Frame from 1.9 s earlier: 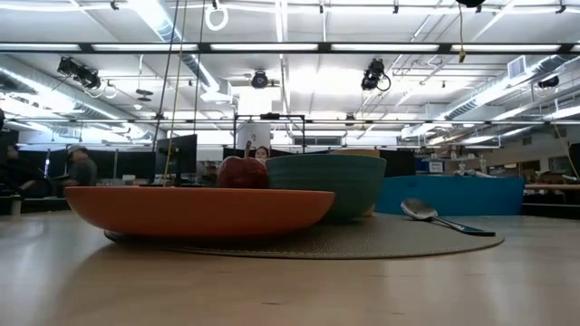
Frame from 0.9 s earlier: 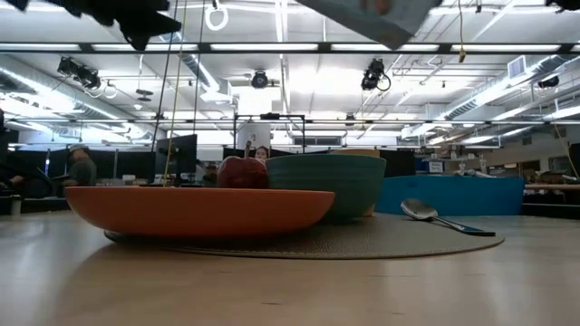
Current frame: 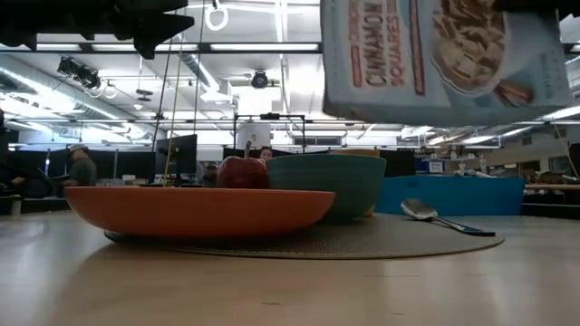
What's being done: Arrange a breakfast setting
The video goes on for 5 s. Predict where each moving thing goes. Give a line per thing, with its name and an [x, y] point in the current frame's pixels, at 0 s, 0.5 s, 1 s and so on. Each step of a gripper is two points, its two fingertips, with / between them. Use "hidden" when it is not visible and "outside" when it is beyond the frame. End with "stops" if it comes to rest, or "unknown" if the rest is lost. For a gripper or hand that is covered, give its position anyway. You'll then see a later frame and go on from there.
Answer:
light blue cinnamon cereal box: [440, 53] [417, 62] [389, 64] [365, 59] [359, 57] [357, 59] [360, 60] [362, 59] [363, 57] [368, 53] [369, 49]
robot's right gripper: [492, 5]/[477, 22] [468, 2]/[452, 16] [439, 2]/[423, 11] outside outside outside outside outside outside outside outside

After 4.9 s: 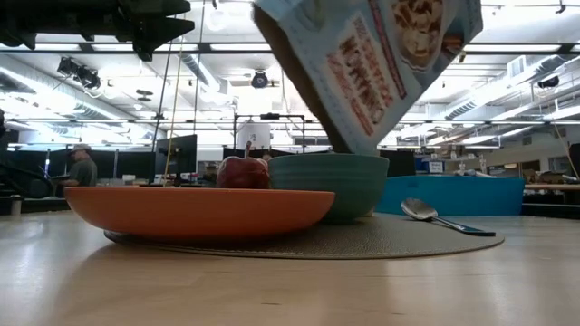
light blue cinnamon cereal box: [370, 50] [366, 47] [370, 49] [370, 53] [367, 54] [374, 42] [374, 28] [356, 15] [330, 9] [304, 2] [300, 3]
robot's left gripper: [194, 23]/[190, 6] [194, 23]/[190, 6] [194, 23]/[190, 6] [194, 23]/[190, 6] [194, 23]/[190, 6] [194, 23]/[190, 6] [194, 26]/[189, 1] [201, 41]/[198, 18] [236, 11]/outside outside outside

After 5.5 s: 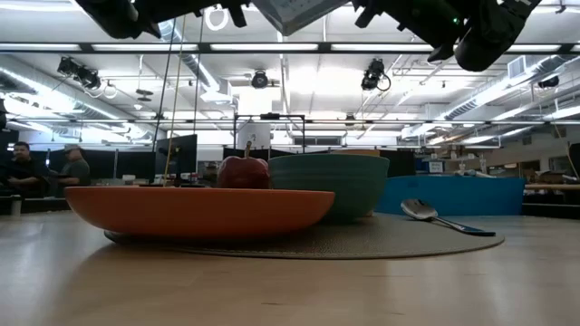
light blue cinnamon cereal box: [297, 4] [261, 16] [185, 95] [148, 133] [142, 137] [145, 136] [150, 135] [154, 133] stops
robot's left gripper: outside [236, 10]/[236, 9] [155, 129]/[156, 129] [121, 153]/[128, 154] [127, 128]/[150, 125] [143, 86]/[165, 80] [147, 87]/[170, 80] [149, 70]/[171, 61] [157, 70]/[176, 59] [158, 62]/[176, 54] [159, 52]/[178, 47]
robot's right gripper: outside outside/[336, 18] [338, 40]/[339, 57] [336, 33]/[339, 52] [336, 32]/[339, 52] [337, 37]/[339, 56] [338, 41]/[340, 58] stops

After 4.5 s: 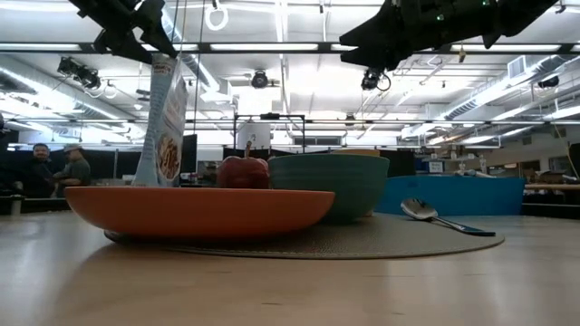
robot's left gripper: [158, 62]/[176, 54] [159, 52]/[178, 47] [193, 5]/outside outside [202, 31]/[199, 28] [155, 55]/[155, 55] [144, 63]/[143, 63] [152, 85]/[151, 85] [124, 62]/[124, 62] stops
robot's right gripper: [338, 42]/[340, 59] [339, 43]/[340, 60] [348, 10]/[344, 33] [360, 32]/[356, 44] [406, 39]/[404, 43] [439, 57]/[437, 59] [454, 72]/[454, 72] [448, 83]/[446, 85] stops

